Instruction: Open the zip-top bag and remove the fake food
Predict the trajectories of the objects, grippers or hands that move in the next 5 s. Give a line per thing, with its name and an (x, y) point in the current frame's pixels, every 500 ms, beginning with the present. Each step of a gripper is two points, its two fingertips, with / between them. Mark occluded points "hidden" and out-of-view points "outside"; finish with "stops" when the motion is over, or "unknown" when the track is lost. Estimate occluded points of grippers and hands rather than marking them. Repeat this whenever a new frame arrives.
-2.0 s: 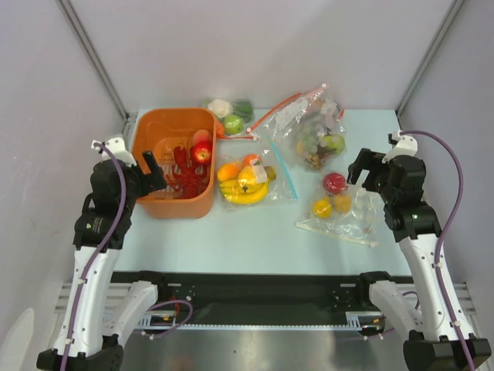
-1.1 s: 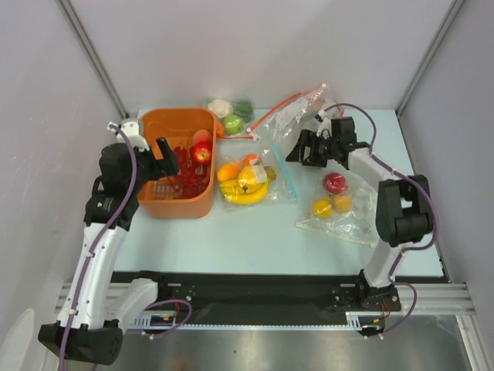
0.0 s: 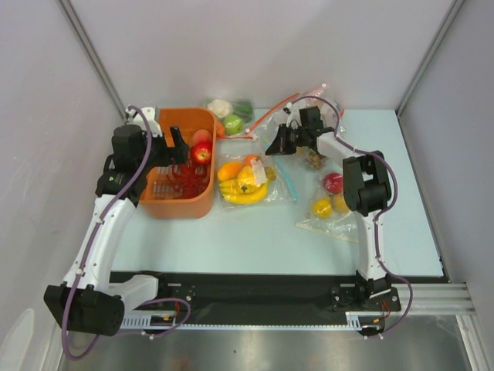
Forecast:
clear bag with blue zip: (255, 176) (263, 174) (279, 169) (278, 183) (278, 184) (278, 190) (281, 194) stops
yellow banana bunch: (245, 191) (257, 186) (285, 169) (284, 188) stops
round toy orange: (252, 164) (258, 160) (262, 161) (262, 181) (263, 183) (263, 190) (264, 194) stops
yellow-orange toy mango: (231, 170) (239, 169) (254, 180) (255, 201) (257, 203) (258, 209) (261, 211) stops
yellow toy bell pepper: (249, 179) (255, 181) (281, 184) (284, 201) (286, 202) (286, 207) stops
small green plastic stem: hidden (253, 161) (235, 222) (222, 279) stops
robot's left gripper: (161, 147)/(188, 147) (183, 138)/(207, 144) (231, 141)/(249, 153) (250, 139)/(265, 153) (262, 150)/(270, 157) (269, 161)/(269, 161) (271, 175)/(271, 175) (271, 177)/(271, 177) (271, 178)/(271, 178) (271, 178)/(271, 178) (268, 174)/(273, 181)
robot's right gripper: (267, 154)/(267, 154) (268, 143)/(268, 143) (272, 147)/(272, 147) (275, 158)/(275, 158) (275, 165)/(275, 165) (275, 168)/(277, 168) (273, 166)/(279, 163) (269, 167)/(273, 164) (268, 174)/(272, 172) stops

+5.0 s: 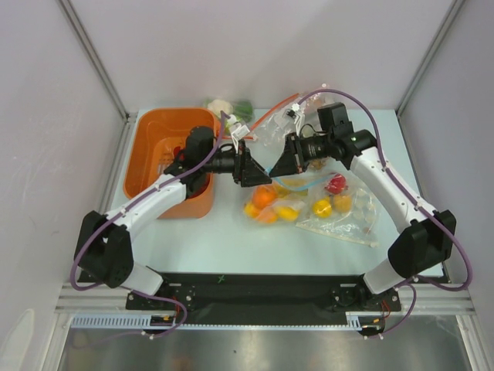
clear bag with blue zip: (281, 195) (283, 198) (283, 199) (282, 198) (272, 194) (266, 193) (263, 190) (261, 190) (263, 193) stops
yellow banana bunch: (286, 191) (288, 198) (288, 199) (286, 200) (276, 202) (265, 206) (266, 207) (266, 206) stops
round toy orange: (264, 197) (264, 199) (265, 201) (264, 199) (257, 195) (247, 190) (246, 186) (246, 186) (246, 189) stops
yellow-orange toy mango: (261, 213) (260, 215) (260, 216) (259, 214) (252, 210) (240, 205) (241, 202) (241, 202) (240, 204) stops
yellow toy bell pepper: (286, 211) (286, 214) (286, 215) (284, 215) (277, 214) (262, 216) (260, 214) (260, 213) (261, 215) stops
robot's left gripper: (268, 174)/(273, 181) (277, 181)/(277, 181) (278, 181)/(278, 181) (275, 177)/(275, 177) (264, 169)/(264, 169) (254, 161)/(254, 161) (249, 159)/(249, 159) (244, 157)/(244, 157) (244, 157)/(244, 157) (254, 167)/(254, 167) (256, 169)/(256, 169)
robot's right gripper: (270, 175)/(270, 175) (271, 172)/(271, 172) (273, 172)/(273, 172) (275, 176)/(275, 176) (279, 182)/(279, 182) (283, 185)/(283, 185) (290, 196)/(290, 196) (296, 204)/(296, 204) (294, 208)/(302, 204) (282, 176)/(293, 171) (278, 174)/(289, 170)

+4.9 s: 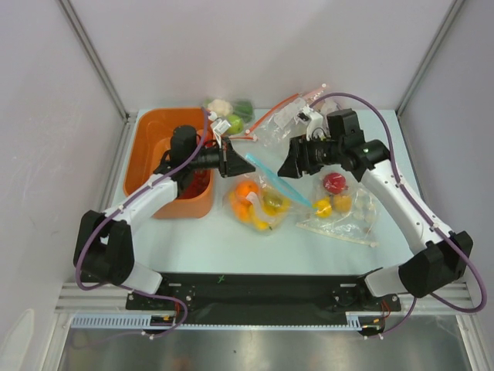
clear bag with blue zip: (264, 196) (264, 195) (264, 196) (276, 190) (281, 191) (282, 194) (285, 197) (290, 200) (293, 201) (288, 202) (282, 203)
yellow banana bunch: (262, 208) (262, 208) (262, 208) (281, 199) (284, 197) (284, 199) (288, 200) (292, 202) (294, 202) (291, 202) (285, 202)
round toy orange: (247, 192) (247, 192) (248, 193) (265, 186) (269, 185) (270, 185) (273, 189) (277, 194) (278, 196) (274, 197) (268, 199)
yellow-orange toy mango: (240, 207) (239, 207) (240, 208) (275, 209) (284, 212) (282, 214) (286, 215) (291, 215) (292, 216) (287, 215) (280, 216)
yellow toy bell pepper: (262, 217) (262, 217) (262, 217) (291, 210) (299, 208) (298, 210) (300, 210) (304, 210) (307, 210) (300, 212) (289, 217)
clear bag of red and yellow fruit: (340, 207) (340, 207) (340, 207) (340, 207) (342, 205) (342, 205) (343, 204) (346, 202) stops
robot's left gripper: (256, 169)/(256, 169) (256, 168)/(256, 168) (256, 169)/(256, 169) (249, 145)/(257, 152) (268, 145)/(279, 156) (266, 183)/(277, 194) (271, 193)/(283, 209) (274, 198)/(286, 216) (278, 204)/(285, 215) (280, 198)/(287, 208) (270, 200)/(278, 210)
robot's right gripper: (278, 173)/(290, 168) (271, 184)/(282, 180) (273, 185)/(273, 185) (285, 168)/(285, 168) (283, 170)/(283, 170) (282, 175)/(282, 175) (289, 173)/(289, 173) (290, 174)/(290, 174) (290, 179)/(290, 179) (289, 186)/(289, 186) (293, 188)/(293, 188)

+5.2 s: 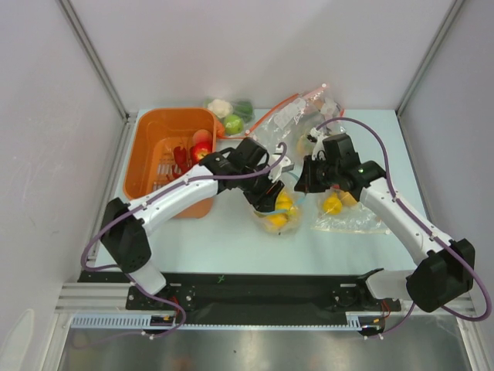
yellow banana bunch: (282, 202) (275, 192) (270, 174) (255, 148) (211, 119) (177, 128) (167, 147) (161, 153) stops
round toy orange: (266, 200) (263, 200) (262, 197) (261, 196) (261, 197) (262, 204) (263, 209) (263, 209) (264, 209) (264, 212) (262, 214)
yellow-orange toy mango: (276, 217) (269, 213) (269, 205) (270, 199) (271, 197) (271, 196) (272, 196) (272, 196) (272, 196) (275, 200) (279, 204)
yellow toy bell pepper: (284, 220) (274, 222) (272, 221) (272, 221) (273, 221) (278, 222) (281, 223) stops
robot's left gripper: (266, 201)/(273, 211) (258, 189)/(266, 199) (254, 169)/(262, 179) (237, 146)/(246, 155) (191, 117)/(202, 122) (156, 129)/(169, 129) (146, 146)/(173, 144) (176, 131)/(204, 136) (263, 142)/(282, 158) (274, 188)/(287, 200) (261, 201)/(278, 215)

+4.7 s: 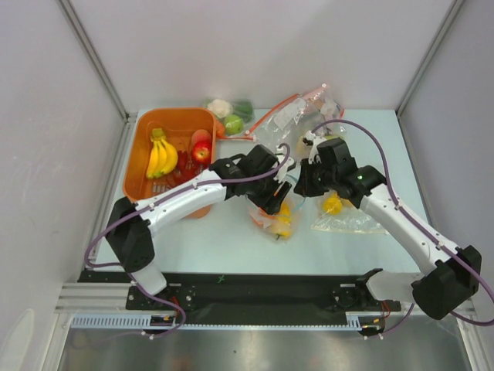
yellow toy bell pepper: (282, 226) (282, 227) (282, 227) (282, 227) (279, 226) (277, 226) (274, 226) (272, 227) stops
robot's left gripper: (265, 199)/(279, 211) (269, 203)/(285, 217) (277, 212)/(290, 225) (278, 210)/(294, 220) (277, 208)/(291, 216) (273, 206)/(287, 214) (272, 201)/(287, 208) (273, 208)/(286, 221) (284, 214)/(284, 214) (279, 214)/(283, 218) (270, 210)/(279, 220)
robot's right gripper: (295, 190)/(295, 190) (289, 195)/(289, 195) (291, 195)/(291, 195) (297, 197)/(297, 197) (296, 200)/(296, 200) (296, 201)/(296, 201) (296, 201)/(296, 201) (295, 201)/(295, 201) (294, 201)/(294, 201) (294, 201)/(294, 201) (294, 193)/(294, 193)

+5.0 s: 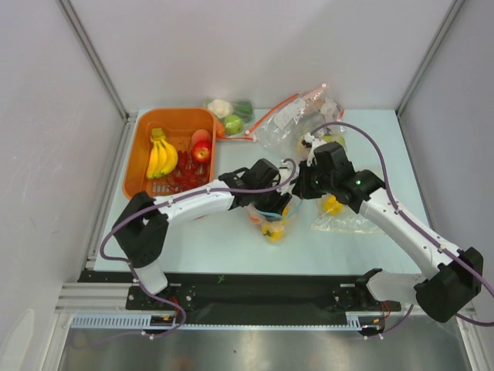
clear bag with blue zip: (274, 213) (273, 211) (267, 213) (265, 214) (265, 212) (264, 213) (263, 210) stops
round toy orange: (259, 213) (259, 213) (261, 210) (263, 207) (262, 206) (262, 209) (263, 203) (260, 204) (258, 192) (219, 145) (192, 170)
yellow-orange toy mango: (281, 210) (280, 211) (274, 213) (274, 210) (273, 209) (273, 210) (271, 208) (269, 206) stops
robot's left gripper: (271, 209)/(280, 219) (267, 206)/(278, 216) (253, 201)/(267, 212) (247, 202)/(262, 213) (257, 203)/(263, 207) (256, 206)/(262, 211) (260, 195)/(267, 201) (253, 196)/(260, 202) (251, 182)/(258, 188) (207, 136)/(217, 139) (174, 161)/(194, 162)
robot's right gripper: (294, 191)/(294, 191) (293, 194)/(293, 194) (283, 203)/(283, 203) (280, 202)/(280, 202) (279, 200)/(279, 200) (279, 200)/(279, 200) stops

